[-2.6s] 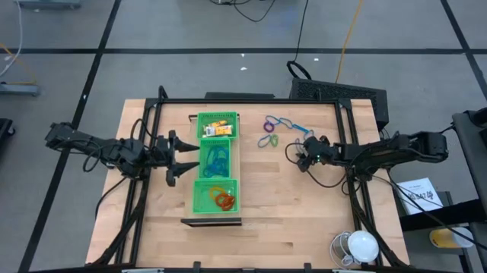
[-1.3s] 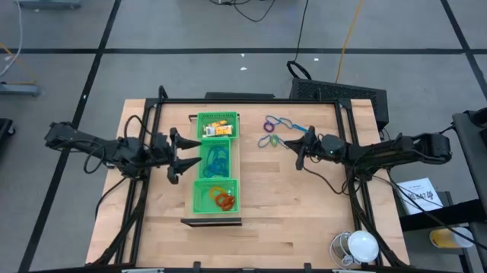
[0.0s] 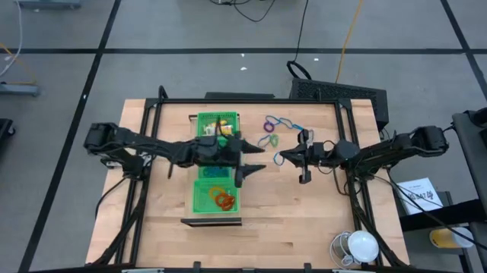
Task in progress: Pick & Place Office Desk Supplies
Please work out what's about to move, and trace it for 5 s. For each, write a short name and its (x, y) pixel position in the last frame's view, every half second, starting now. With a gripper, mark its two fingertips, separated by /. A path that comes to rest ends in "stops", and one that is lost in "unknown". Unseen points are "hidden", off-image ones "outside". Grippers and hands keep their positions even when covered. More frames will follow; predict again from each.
blue hair tie: (279, 159) (271, 157) (270, 156) (263, 154) (251, 153) (225, 155) (220, 155) stops
robot's left gripper: (264, 151)/(266, 166) (273, 154)/(274, 169) (272, 151)/(274, 165) (273, 157)/(273, 157) (250, 156)/(250, 156) (217, 156)/(218, 157) (216, 151)/(220, 161) (214, 148)/(218, 164) (199, 134)/(205, 148) stops
robot's right gripper: (280, 153)/(280, 153) (271, 157)/(271, 157) (272, 159)/(272, 159) (271, 159)/(271, 159) (274, 162)/(274, 155) (279, 162)/(278, 153) (279, 163)/(278, 154) (278, 158)/(278, 149) (292, 136)/(297, 132) (301, 140)/(306, 137) (302, 145)/(306, 142)

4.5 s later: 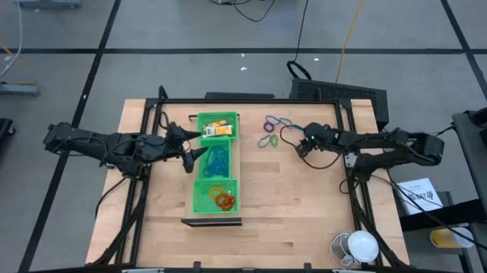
blue hair tie: hidden hidden hidden (272, 141) (270, 153) (275, 163) (275, 165) (275, 165) (274, 163) stops
robot's left gripper: (202, 134)/(209, 147) (202, 134)/(209, 147) (202, 134)/(209, 147) (201, 132)/(209, 145) (217, 137)/(223, 151) (246, 149)/(248, 166) (271, 158)/(272, 176) (278, 157)/(279, 175) (278, 152)/(279, 170) stops
robot's right gripper: (301, 140)/(306, 137) (302, 145)/(306, 142) (296, 143)/(296, 143) (274, 146)/(274, 146) (270, 159)/(270, 159) (277, 169)/(277, 169) (277, 172)/(277, 171) (275, 167)/(275, 167) (275, 167)/(275, 167) (270, 167)/(270, 167) (270, 167)/(270, 167)

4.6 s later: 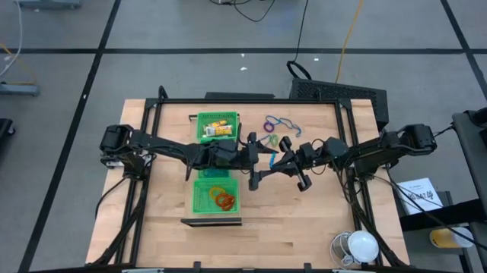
blue hair tie: (272, 160) (271, 161) (270, 161) (270, 161) (260, 161) (230, 155) (226, 155) (222, 155) stops
robot's left gripper: (278, 152)/(279, 170) (278, 154)/(279, 168) (278, 160)/(278, 163) (277, 161)/(277, 161) (266, 159)/(266, 160) (236, 155)/(236, 155) (222, 152)/(223, 154) (222, 152)/(223, 155) (221, 148)/(225, 159) (220, 146)/(226, 160) (206, 137)/(209, 155)
robot's right gripper: (270, 167)/(270, 167) (270, 168)/(270, 167) (270, 167)/(270, 167) (278, 170)/(274, 162) (299, 166)/(294, 154) (303, 160)/(300, 149) (302, 159)/(299, 148) (300, 160)/(298, 149) (300, 160)/(297, 149) (300, 160)/(298, 149) (291, 139)/(295, 132)

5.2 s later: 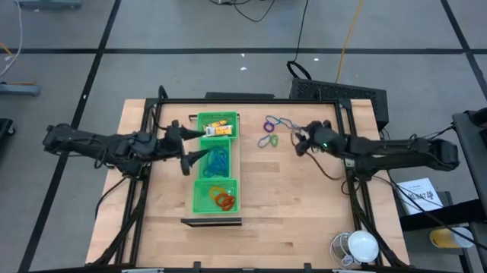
blue hair tie: (297, 130) (297, 130) (297, 130) (294, 132) (287, 135) (279, 139) (275, 144) (272, 150) (272, 154) (272, 156) (272, 158)
robot's left gripper: (206, 133)/(211, 150) (207, 132)/(214, 146) (208, 133)/(214, 147) (208, 133)/(214, 147) (208, 133)/(214, 146) (208, 133)/(215, 146) (226, 139)/(231, 153) (251, 145)/(255, 162) (273, 147)/(277, 164) (275, 144)/(280, 160) (278, 152)/(279, 160)
robot's right gripper: (295, 134)/(301, 129) (296, 132)/(304, 127) (295, 134)/(302, 130) (299, 134)/(299, 134) (293, 131)/(293, 131) (283, 132)/(283, 132) (273, 140)/(273, 140) (274, 146)/(274, 146) (274, 151)/(274, 151) stops

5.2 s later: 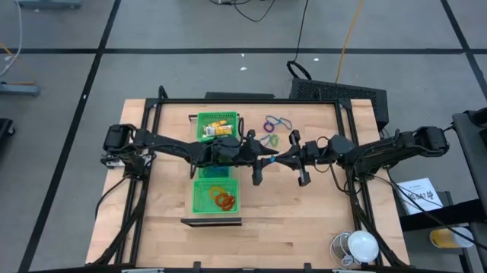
blue hair tie: (272, 159) (272, 158) (260, 163) (234, 162) (217, 158) stops
robot's left gripper: (278, 153)/(279, 158) (279, 160)/(279, 161) (271, 162)/(271, 162) (242, 158)/(242, 158) (222, 153)/(222, 153) (222, 151)/(223, 155) (220, 148)/(225, 159) (221, 148)/(226, 158) (205, 138)/(208, 151) (201, 133)/(206, 146) (201, 133)/(206, 146)
robot's right gripper: (274, 158)/(274, 158) (274, 158)/(273, 157) (278, 159)/(277, 148) (287, 160)/(285, 147) (286, 160)/(285, 149) (286, 161)/(284, 149) (286, 161)/(284, 149) (286, 161)/(284, 150) (283, 144)/(286, 134) (287, 129)/(295, 123) (286, 130)/(293, 124)

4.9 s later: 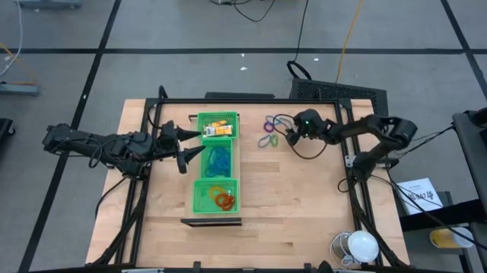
blue hair tie: (285, 123) (285, 123) (285, 123) (277, 129) (266, 137) (263, 147) (264, 157) (265, 165) (264, 164) stops
robot's left gripper: (201, 133)/(206, 146) (205, 136)/(211, 149) (207, 137)/(212, 150) (207, 138)/(212, 150) (211, 134)/(216, 147) (236, 144)/(238, 161) (256, 152)/(258, 170) (268, 152)/(271, 170) (268, 157)/(270, 168) (269, 161)/(269, 164) (269, 162)/(269, 163)
robot's right gripper: (287, 130)/(294, 124) (287, 129)/(291, 126) (291, 129)/(291, 129) (283, 121)/(283, 121) (269, 130)/(269, 130) (266, 146)/(266, 146) (267, 154)/(267, 154) (268, 160)/(268, 160) stops

